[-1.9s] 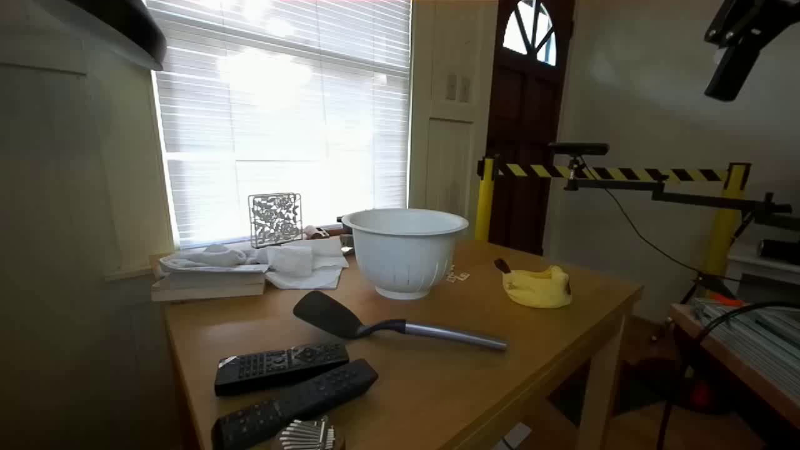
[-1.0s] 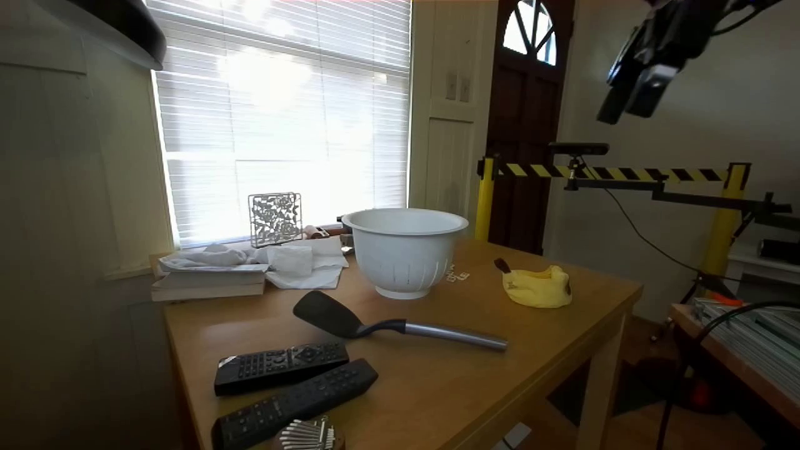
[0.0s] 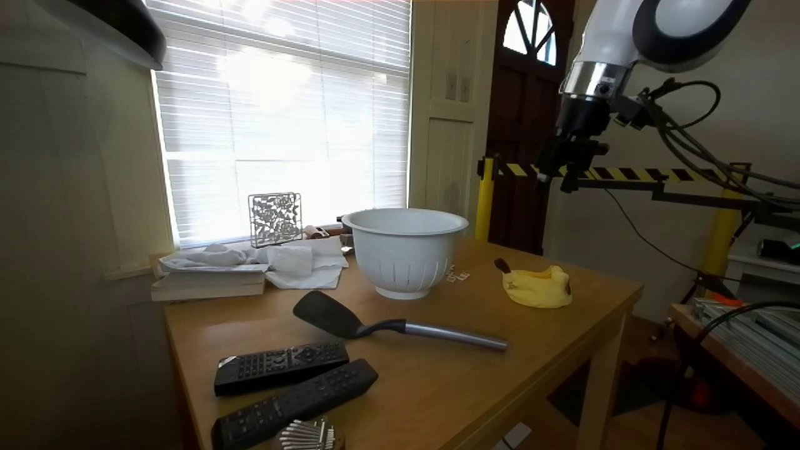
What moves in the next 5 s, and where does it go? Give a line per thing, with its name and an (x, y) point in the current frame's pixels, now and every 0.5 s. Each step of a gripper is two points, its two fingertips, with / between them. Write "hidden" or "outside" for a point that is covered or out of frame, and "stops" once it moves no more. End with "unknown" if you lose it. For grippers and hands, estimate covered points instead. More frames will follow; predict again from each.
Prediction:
gripper: (563, 192)/(540, 194) (561, 195)/(537, 197) (564, 219)/(536, 223) (563, 245)/(531, 249) (561, 264)/(527, 268) (560, 266)/(526, 270) (541, 282)/(514, 284) (541, 288)/(518, 291) (542, 293)/(523, 296) (532, 300)/(531, 300) (528, 286)/(528, 286)

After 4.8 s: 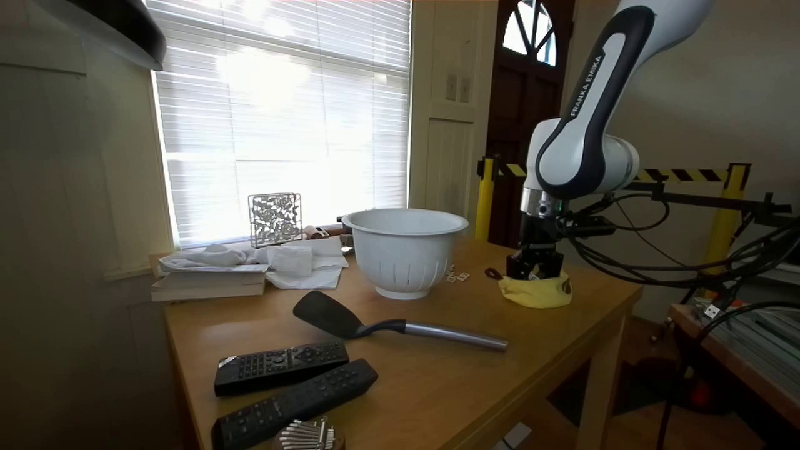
small cream letter tiles: hidden hidden hidden (517, 223) (479, 187) (430, 192) hidden hidden hidden hidden hidden
gripper: (529, 295)/(529, 295) (529, 274)/(529, 274) (529, 264)/(529, 265) (511, 239)/(510, 239) (478, 202)/(478, 202) (427, 204)/(427, 204) (396, 219)/(387, 219) (402, 208)/(373, 207) (459, 180)/(422, 180) (536, 207)/(502, 207) (559, 226)/(526, 228)

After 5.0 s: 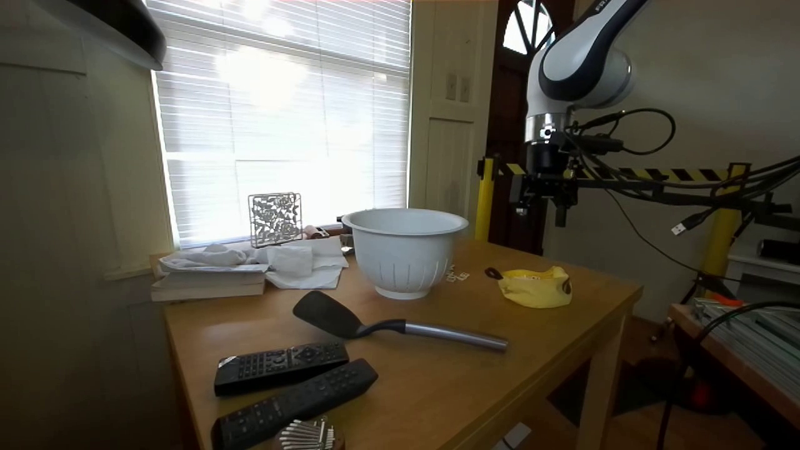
small cream letter tiles: (528, 278) (528, 278) (528, 278) (528, 278) (528, 278) (528, 277) (531, 268) (533, 255) (495, 212) (439, 182) (412, 203)
gripper: (559, 226)/(526, 228) (556, 245)/(523, 247) (544, 265)/(514, 268) (538, 276)/(512, 280) (536, 281)/(516, 284) (529, 285)/(520, 287) (527, 287)/(523, 288) (534, 272)/(530, 272) (505, 224)/(499, 224) (435, 180)/(429, 178) (414, 197)/(409, 196)

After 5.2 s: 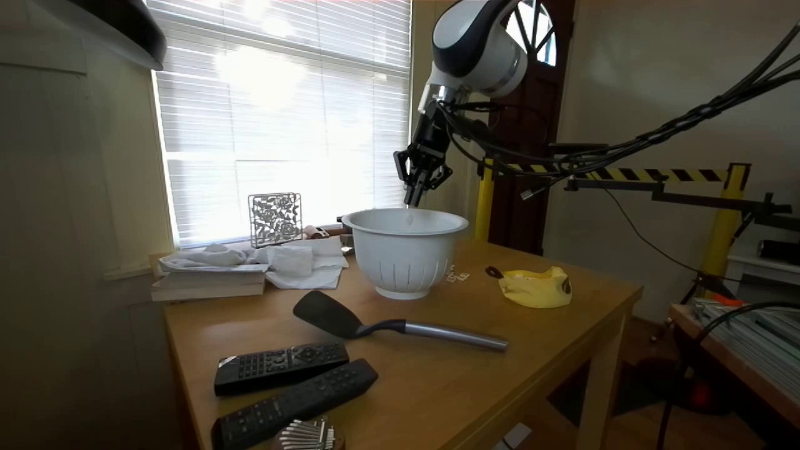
gripper: (414, 206)/(408, 204) (431, 199)/(405, 193) (494, 192)/(470, 186) (518, 204)/(504, 202) (501, 216)/(497, 230) (500, 249)/(500, 274) (513, 284)/(509, 312) (504, 303)/(497, 330) (484, 299)/(474, 324) (463, 308)/(451, 333) (448, 316)/(435, 340)

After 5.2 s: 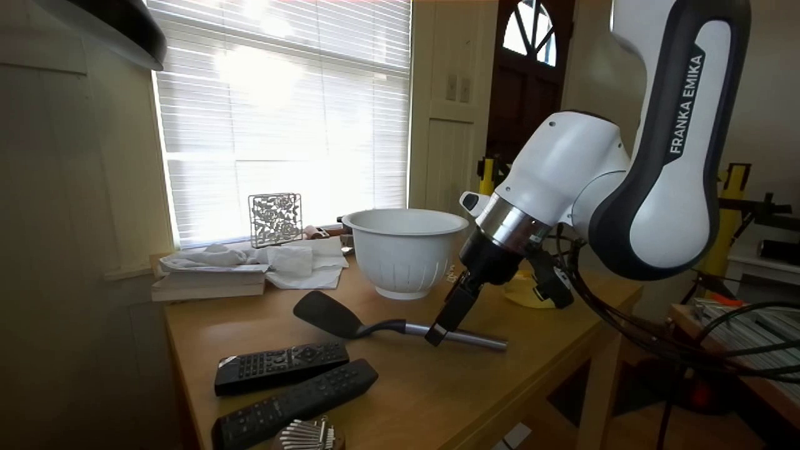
black spatula with metal handle: (392, 325) (392, 325) (392, 325) (379, 293) (341, 201) (355, 105) (372, 94) (391, 114) (410, 138) (423, 175) (435, 211)
gripper: (444, 316)/(431, 341) (438, 317)/(427, 342) (433, 332)/(428, 345) (420, 327)/(417, 334) (382, 221)/(378, 225) (394, 117)/(394, 122) (408, 88)/(410, 95) (430, 102)/(434, 110) (437, 116)/(441, 124) (453, 152)/(459, 160) (458, 184)/(464, 191)

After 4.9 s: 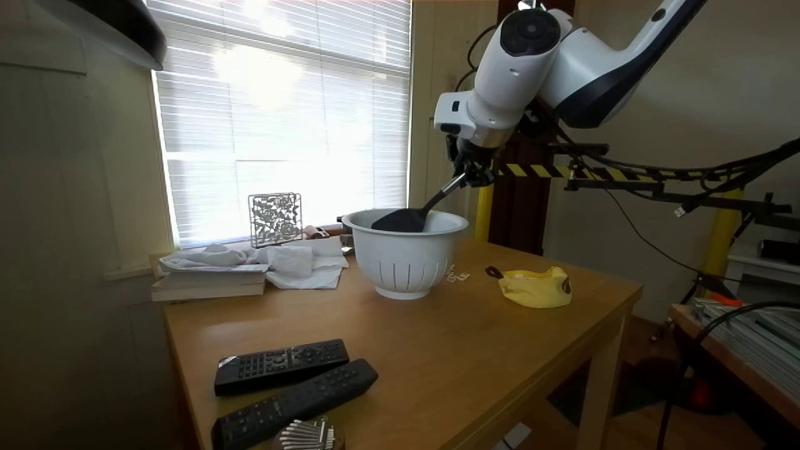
black spatula with metal handle: (431, 204) (440, 222) (439, 223) (434, 223) (430, 222) (427, 221) (429, 222) (436, 224) (438, 217) (428, 213) (426, 220)
gripper: (455, 176)/(461, 184) (462, 195)/(469, 202) (458, 197)/(465, 204) (454, 196)/(462, 203) (457, 188)/(465, 194) (444, 184)/(451, 191) (448, 195)/(455, 202) (453, 193)/(461, 200) (456, 184)/(464, 190) (443, 177)/(450, 183) (445, 192)/(452, 199)

